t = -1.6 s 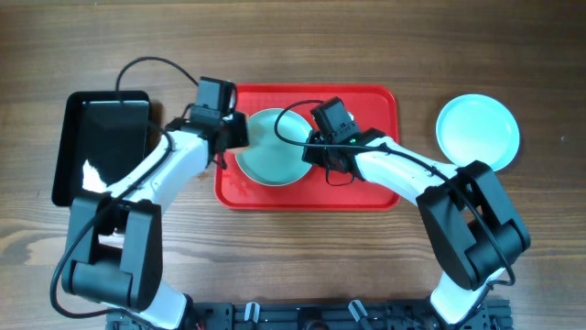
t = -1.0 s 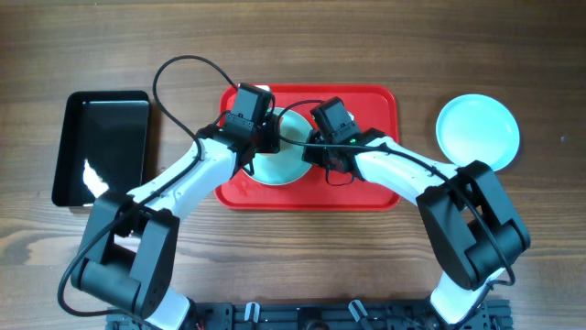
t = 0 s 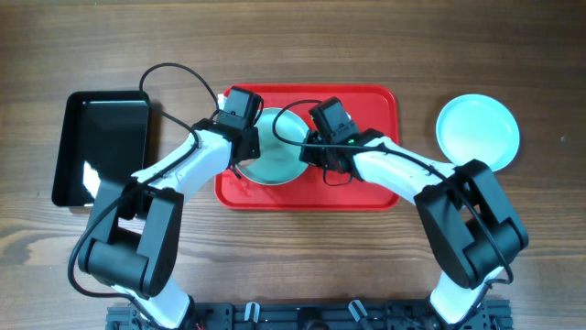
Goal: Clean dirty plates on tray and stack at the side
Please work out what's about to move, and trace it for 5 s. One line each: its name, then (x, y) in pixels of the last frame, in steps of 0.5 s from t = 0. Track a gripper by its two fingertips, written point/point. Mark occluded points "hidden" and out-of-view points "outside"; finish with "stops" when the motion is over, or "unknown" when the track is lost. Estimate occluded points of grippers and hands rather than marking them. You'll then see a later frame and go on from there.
light blue plate: (273, 147) (272, 146) (287, 141) (328, 132) (364, 109) (359, 73) (342, 66) (351, 84) (371, 90) (404, 85) (461, 99)
green and tan sponge: (246, 148) (233, 140) (227, 144) (233, 166) (235, 168) (236, 169) stops
robot's left gripper: (236, 144)/(236, 144) (214, 127)/(214, 127) (218, 134)/(218, 134) (228, 161)/(228, 161) (232, 161)/(232, 161) (234, 164)/(234, 164) (234, 164)/(234, 164) (233, 166)/(234, 166) stops
robot's right gripper: (312, 154)/(312, 154) (310, 155)/(310, 155) (312, 155)/(313, 155) (373, 126)/(373, 126) (412, 99)/(412, 99) (370, 59)/(370, 59) (359, 52)/(359, 52) (372, 70)/(372, 70) (400, 103)/(400, 103) (447, 109)/(447, 109) (510, 125)/(511, 126)

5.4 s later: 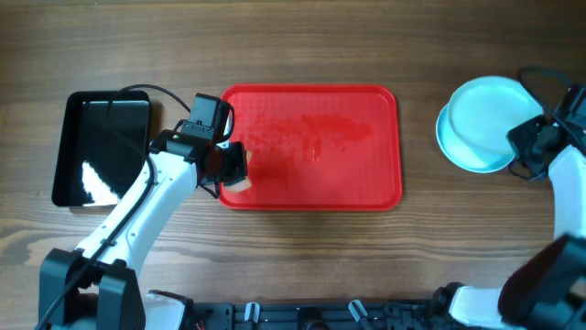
light blue plate: (494, 115) (485, 123) (477, 128) stops
green and tan sponge: (237, 171) (238, 170) (238, 170) (238, 170) (238, 170) (207, 157) (176, 143) (138, 133) (112, 135) (117, 146) (120, 149)
robot's left gripper: (235, 167)/(235, 167) (235, 166)/(235, 166) (235, 166)/(235, 166) (235, 166)/(235, 166) (235, 166)/(235, 166) (238, 160)/(238, 160) (222, 144)/(223, 144) (120, 120)/(121, 120) (104, 130)/(107, 129) (97, 146)/(122, 136) (96, 126)/(99, 124)
robot's right gripper: (524, 146)/(524, 146) (505, 156)/(505, 157) (498, 162)/(498, 162) (494, 156)/(498, 164) (511, 134)/(522, 156) (486, 122)/(496, 145) (456, 110)/(469, 147) (460, 129)/(478, 168) (463, 133)/(483, 172) stops

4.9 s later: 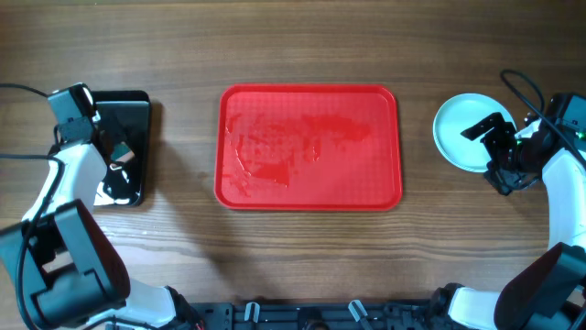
robot's left gripper: (93, 129)/(103, 124) (111, 129)/(111, 129) (106, 140)/(106, 140) (112, 130)/(112, 130) (100, 136)/(100, 135) (110, 145)/(110, 145) (108, 137)/(108, 137) (106, 139)/(106, 139) (108, 134)/(108, 134) (113, 145)/(114, 145) (119, 154)/(119, 154)

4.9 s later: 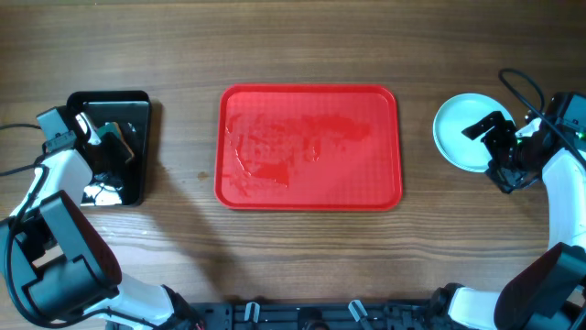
robot's left gripper: (119, 155)/(119, 155) (99, 131)/(107, 124) (104, 145)/(129, 112) (109, 148)/(131, 114) stops
robot's right gripper: (464, 132)/(486, 169) (465, 131)/(487, 168) (444, 139)/(464, 175) (451, 175)/(484, 201) (450, 190)/(487, 211) (429, 186)/(469, 195) (398, 188)/(434, 175) (400, 177)/(441, 164) (404, 174)/(449, 163) (408, 173)/(457, 164) (407, 173)/(457, 164)

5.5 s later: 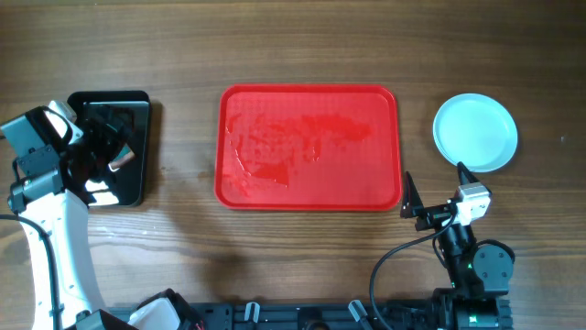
robot's left gripper: (109, 148)/(131, 114) (100, 164)/(125, 128) (175, 163)/(209, 154) (180, 175)/(215, 173) (169, 171)/(210, 173) (161, 170)/(203, 172) (151, 178)/(196, 176) (149, 178)/(195, 176) (152, 175)/(202, 179) stops

